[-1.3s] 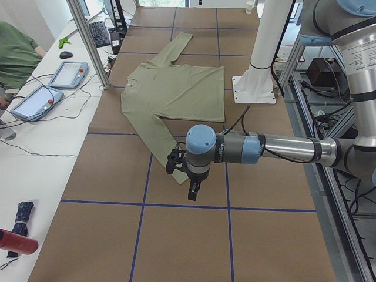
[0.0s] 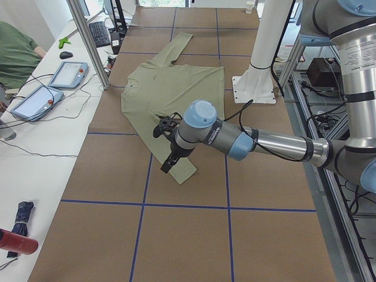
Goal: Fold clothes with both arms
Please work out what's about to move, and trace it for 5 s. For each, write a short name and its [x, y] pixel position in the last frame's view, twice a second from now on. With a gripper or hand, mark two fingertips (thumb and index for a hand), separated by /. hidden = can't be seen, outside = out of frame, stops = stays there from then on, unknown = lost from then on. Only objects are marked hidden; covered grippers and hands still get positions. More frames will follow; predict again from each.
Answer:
robot's left gripper: [165, 170]/[179, 155] [158, 172]/[173, 158] stops
robot's right gripper: [193, 4]/outside [190, 9]/[188, 5] [184, 23]/[183, 20] [185, 30]/[184, 27] [183, 33]/[182, 30] [182, 34]/[182, 31] [183, 35]/[182, 32] [183, 35]/[182, 33] [181, 34]/[181, 34] [177, 32]/[177, 32] [173, 23]/[173, 23]

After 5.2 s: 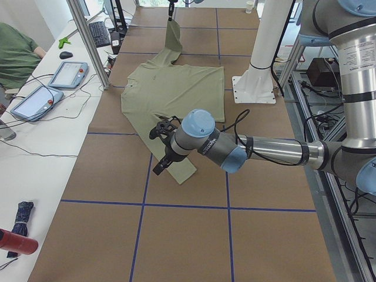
robot's left gripper: [158, 171]/[173, 157] [158, 172]/[173, 158] [159, 173]/[174, 159] [159, 175]/[174, 160] [160, 175]/[174, 160] [157, 173]/[171, 159] [146, 165]/[160, 150] [156, 161]/[168, 148] [171, 167]/[181, 154] [185, 169]/[195, 158] [191, 173]/[200, 163]
robot's right gripper: [170, 22]/[170, 22] [160, 32]/[160, 31] [146, 55]/[146, 55] [149, 73]/[149, 72] [149, 78]/[150, 78] [146, 80]/[152, 75] [140, 70]/[147, 62] [144, 50]/[147, 42] [159, 27]/[159, 21] [169, 20]/[168, 15] [170, 20]/[169, 14]

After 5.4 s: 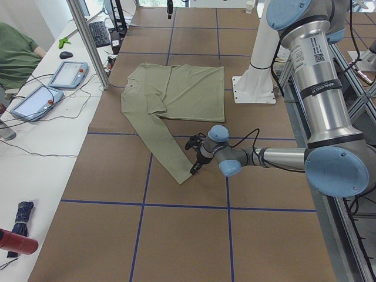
olive green long-sleeve shirt: [169, 103] [169, 103] [169, 103] [169, 102] [168, 100] [167, 98] [169, 96] [170, 94] stops
human hand on the right: outside outside outside outside outside outside outside outside outside [38, 60]/[39, 63] [33, 63]/[32, 67]
robot's left gripper: [192, 173]/[200, 165] [193, 174]/[199, 167] [193, 174]/[198, 169] [195, 172]/[196, 171] [188, 156]/[188, 156] [166, 118]/[166, 118] [160, 80]/[160, 79] [159, 64]/[159, 64] [164, 63]/[164, 63] [171, 62]/[171, 62] [171, 59]/[173, 52]
robot's right gripper: [170, 20]/[169, 14] [170, 20]/[169, 14] [170, 20]/[169, 14] [170, 20]/[169, 14] [171, 20]/[170, 14] [174, 14]/[172, 8] [177, 11]/[174, 5] stops

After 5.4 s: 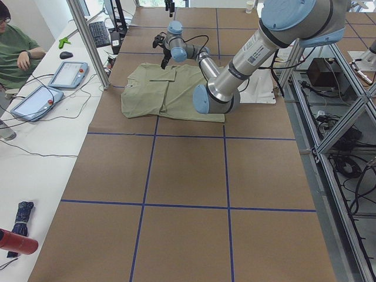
human hand on the right: [29, 65]/[26, 70] [26, 67]/[27, 71] [24, 69]/[29, 72] [24, 70]/[29, 73] stops
robot's left gripper: [164, 69]/[169, 59] [151, 85]/[160, 76] [146, 99]/[157, 90] [147, 101]/[158, 93] stops
robot's right gripper: [171, 18]/[167, 12] [168, 38]/[166, 31] [166, 63]/[165, 54] [170, 78]/[169, 70] [172, 82]/[171, 75] [172, 82]/[171, 76] [172, 82]/[172, 77] [172, 80]/[172, 79] [166, 74]/[166, 73] [157, 63]/[157, 63] [157, 65]/[156, 62]

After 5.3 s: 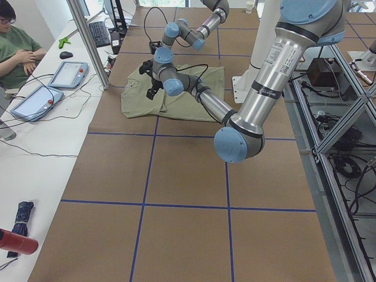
human hand on the left: [32, 52]/[36, 58] [31, 53]/[36, 58] [27, 59]/[31, 64] [15, 78]/[15, 84] [7, 93]/[6, 98] [6, 100]/[5, 105] [6, 104]/[4, 110] stops
human hand on the right: [26, 72]/[31, 75] [26, 72]/[30, 75] [25, 70]/[30, 73] [24, 65]/[29, 67] [24, 62]/[28, 64] outside outside outside outside outside outside
robot's left gripper: [152, 99]/[162, 89] [175, 100]/[181, 88] [201, 99]/[200, 88] [215, 112]/[213, 102] [219, 120]/[217, 111] [221, 121]/[219, 112] [221, 122]/[219, 114] [221, 122]/[219, 115] [220, 122]/[219, 116] [220, 121]/[220, 117] [220, 119]/[220, 118]
robot's right gripper: [160, 69]/[158, 62] [178, 61]/[177, 54] [200, 53]/[201, 50] [210, 55]/[212, 53] [211, 55]/[213, 52] [211, 55]/[213, 52] stops

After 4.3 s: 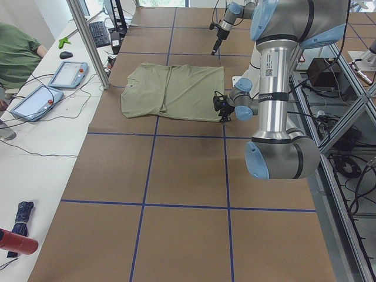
olive green long-sleeve shirt: [172, 92] [172, 92] [172, 91] [172, 90] [172, 90] [172, 90] [172, 90] [172, 90] [177, 87] [181, 85] [178, 88]
robot's left gripper: [220, 122]/[219, 116] [220, 120]/[220, 118] [220, 113]/[220, 113] [222, 106]/[222, 106] [222, 105]/[222, 105] [222, 105]/[222, 105] [222, 105]/[222, 104] [222, 104]/[222, 104] [223, 99]/[223, 99] [235, 76]/[235, 76] [222, 74]/[222, 74]
robot's right gripper: [212, 56]/[214, 53] [213, 56]/[215, 54] [215, 59]/[218, 57] [219, 66]/[222, 63] [219, 69]/[222, 66] [219, 69]/[222, 66] [220, 70]/[222, 68] [221, 70]/[222, 68] [222, 64]/[222, 64] [228, 43]/[228, 43] [217, 38]/[217, 38]

